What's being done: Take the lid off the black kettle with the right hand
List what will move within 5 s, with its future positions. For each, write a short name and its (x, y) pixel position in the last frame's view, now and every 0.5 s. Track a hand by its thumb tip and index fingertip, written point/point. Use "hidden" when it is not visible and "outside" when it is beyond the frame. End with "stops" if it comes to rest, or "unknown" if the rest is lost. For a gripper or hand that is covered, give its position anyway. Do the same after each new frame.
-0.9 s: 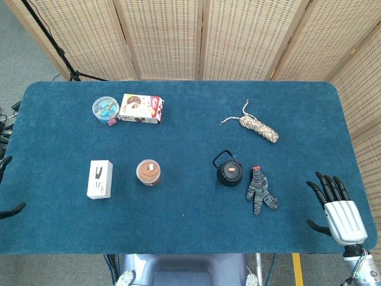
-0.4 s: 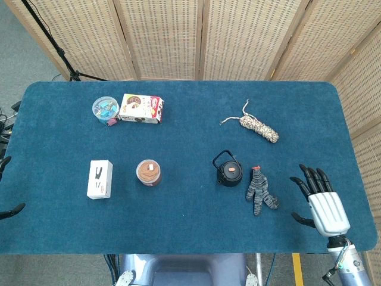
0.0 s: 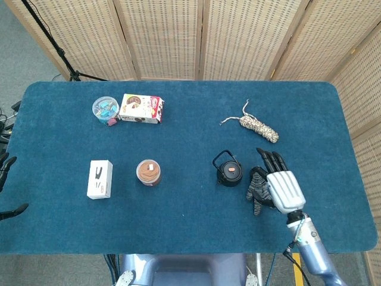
black kettle lid with orange knob: (232, 170) (232, 170) (232, 170) (232, 170) (232, 170) (232, 170) (232, 170) (232, 170) (231, 170) (233, 167) (246, 161)
right robot hand: (252, 192)/(253, 170) (227, 178)/(229, 159) (221, 174)/(224, 159) (225, 172)/(228, 161) (229, 171)/(230, 162) (229, 171)/(230, 164) (230, 171)/(230, 165) (230, 171)/(229, 166) (229, 170)/(229, 165) (232, 167)/(230, 162) (244, 161)/(243, 156)

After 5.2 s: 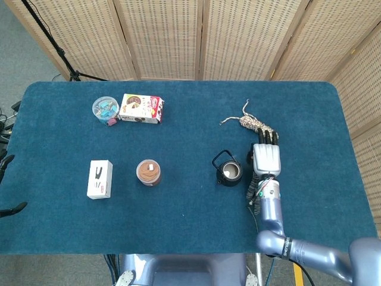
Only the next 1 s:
black kettle lid with orange knob: (255, 159) (269, 157) (266, 157)
right robot hand: (254, 159)/(252, 154) (268, 157)/(267, 151) (265, 157)/(263, 151)

